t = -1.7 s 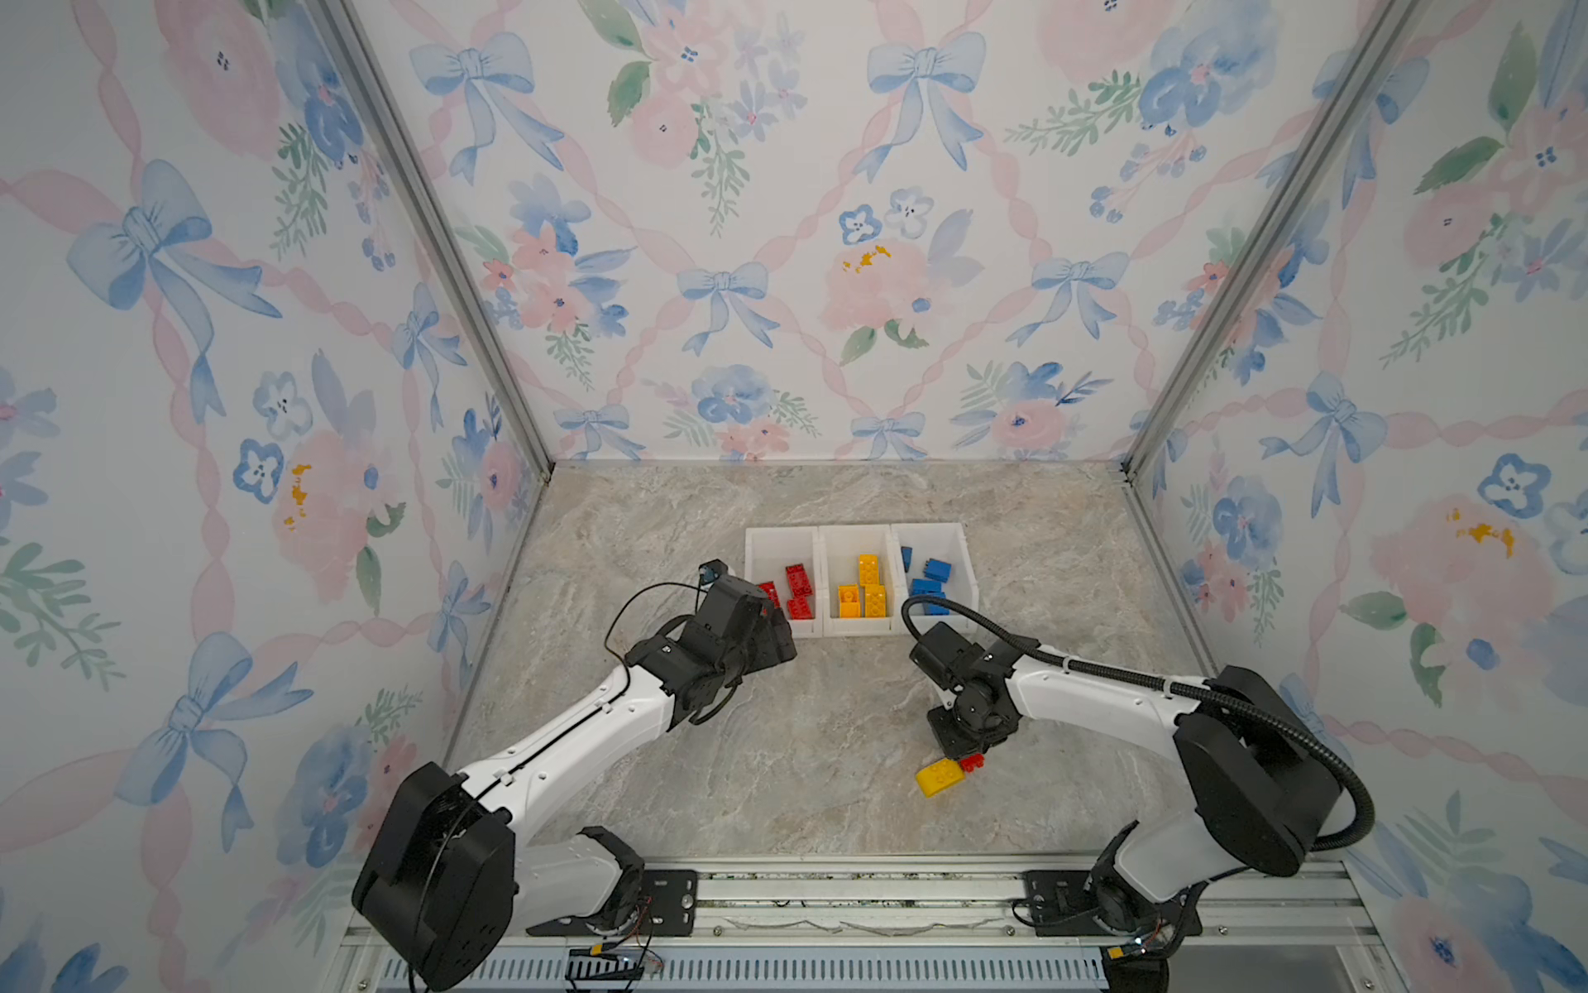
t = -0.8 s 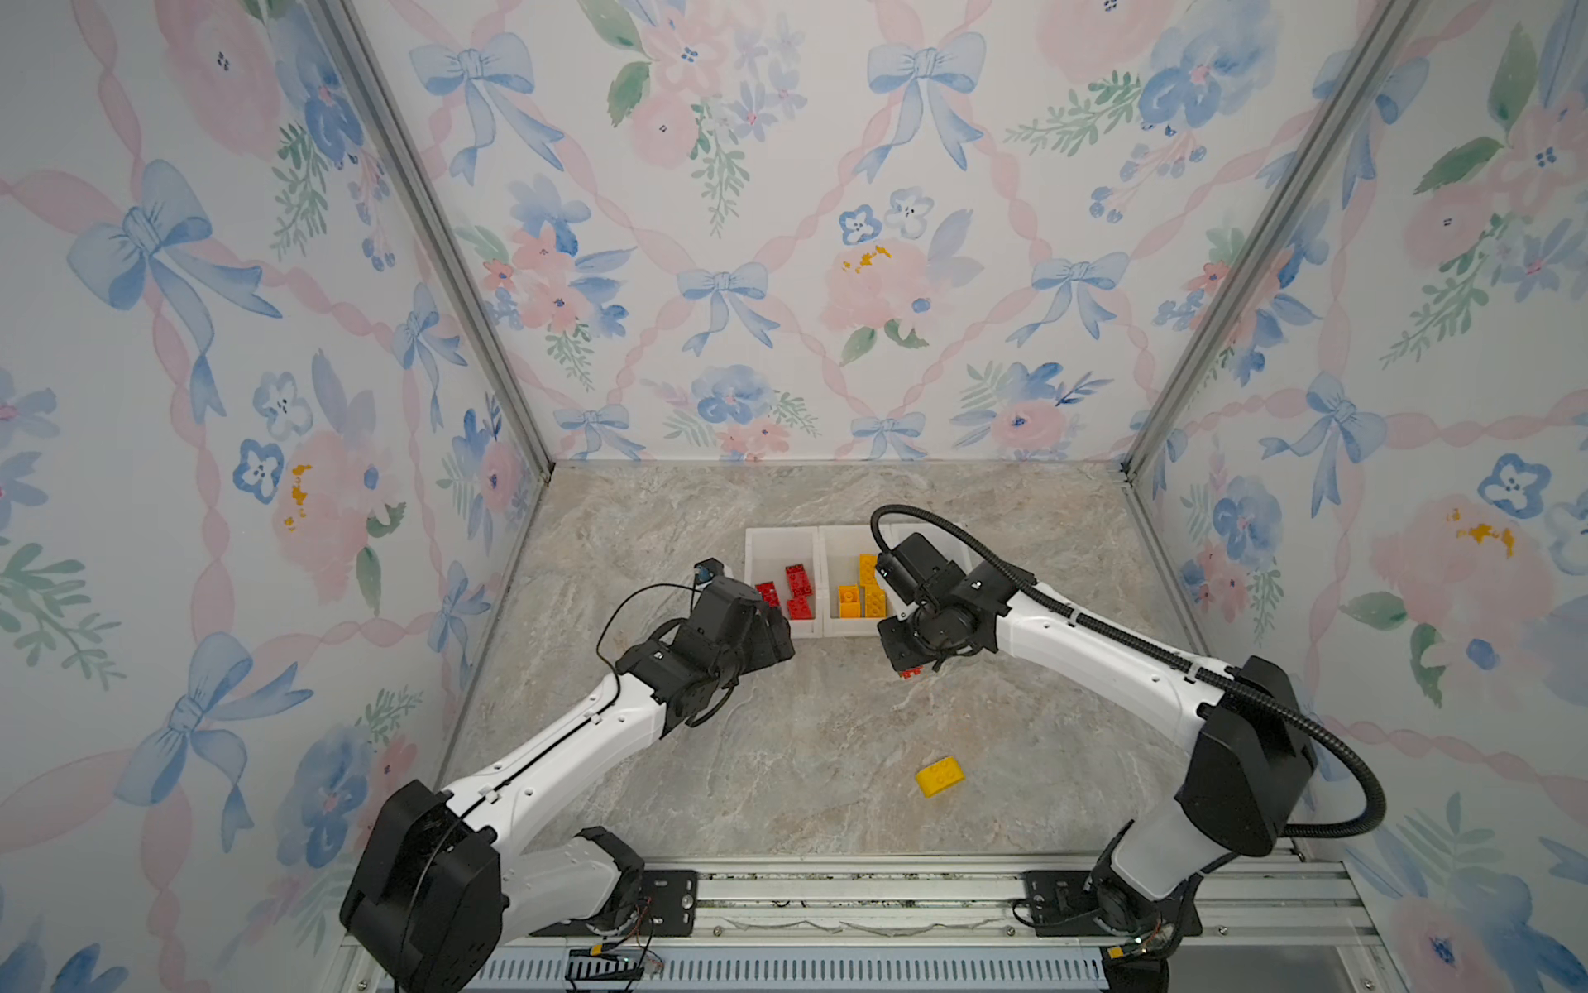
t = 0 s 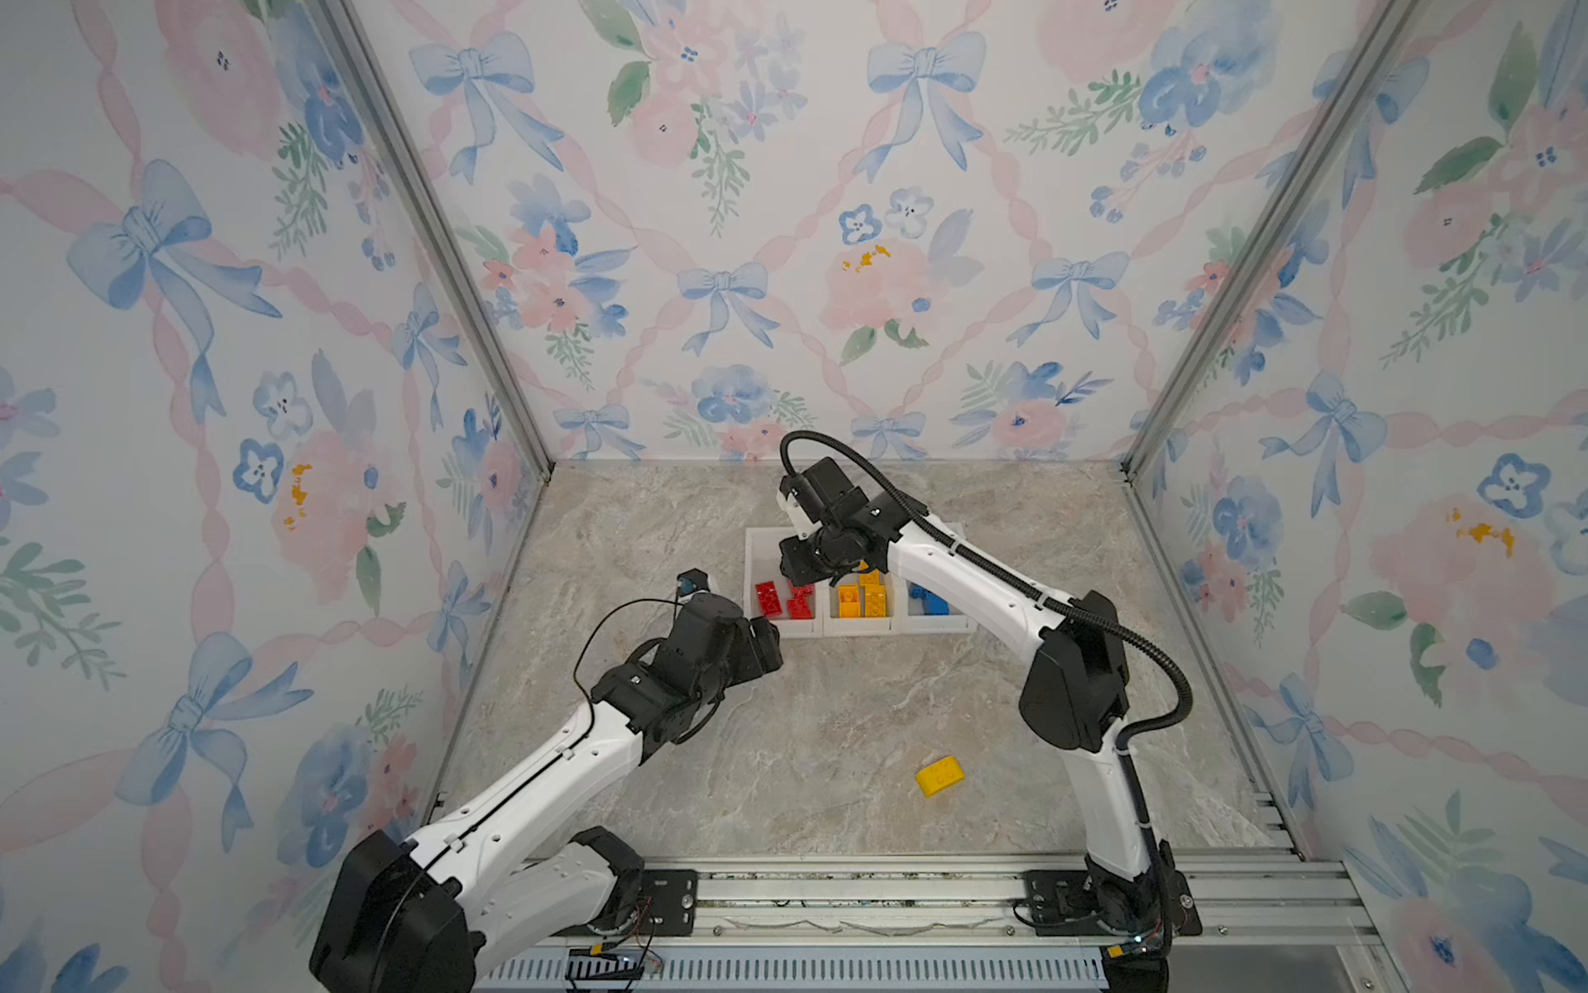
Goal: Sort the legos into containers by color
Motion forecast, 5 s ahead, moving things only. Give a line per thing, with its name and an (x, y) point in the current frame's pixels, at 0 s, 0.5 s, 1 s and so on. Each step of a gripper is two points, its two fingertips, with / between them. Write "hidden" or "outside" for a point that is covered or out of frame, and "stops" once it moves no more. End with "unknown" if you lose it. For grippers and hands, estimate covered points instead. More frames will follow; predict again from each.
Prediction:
yellow lego brick: (938, 775) (938, 775) (938, 775) (938, 775) (938, 775) (938, 775) (938, 775) (933, 775) (926, 775) (919, 775) (908, 739)
robot's right gripper: (782, 571)/(799, 565) (766, 568)/(783, 563) (763, 571)/(790, 564) (777, 567)/(811, 558) (838, 635)/(879, 630) (900, 703)/(954, 710) (926, 750)/(979, 772) (908, 760)/(960, 783) (895, 754)/(946, 775) (896, 763)/(928, 768) (904, 753)/(927, 755)

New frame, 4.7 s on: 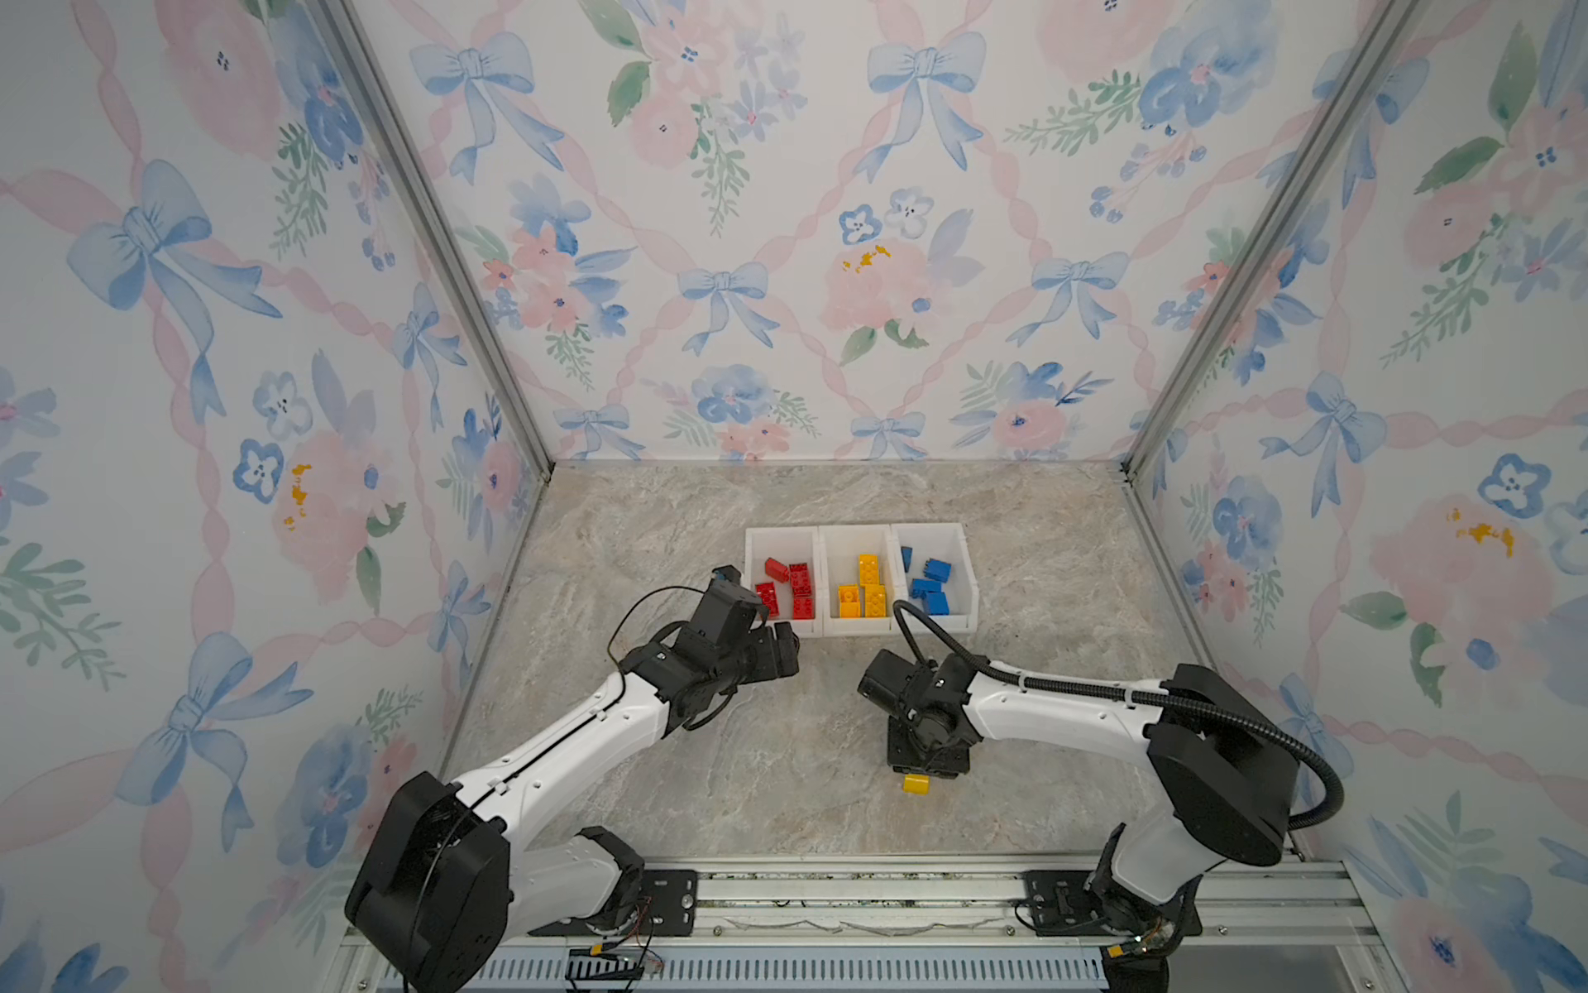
yellow lego brick: (916, 775) (902, 716) (889, 657) (876, 598) (874, 591) stops
robot's left gripper: (740, 654)/(797, 643) (740, 653)/(796, 643) (740, 650)/(796, 639) (738, 652)/(794, 640) (736, 654)/(791, 642) (734, 654)/(790, 640) (731, 655)/(787, 641) (716, 644)/(774, 629) (685, 607)/(750, 596) (647, 596)/(713, 589) (629, 591)/(695, 585)
robot's right gripper: (903, 765)/(928, 768) (898, 732)/(920, 734) (887, 646)/(909, 647) (864, 579)/(884, 579) (850, 570)/(870, 569) (860, 570)/(880, 569) (854, 575)/(886, 573) (862, 565)/(914, 563) (910, 562)/(968, 557) (994, 581)/(1054, 580) (1024, 595)/(1083, 596)

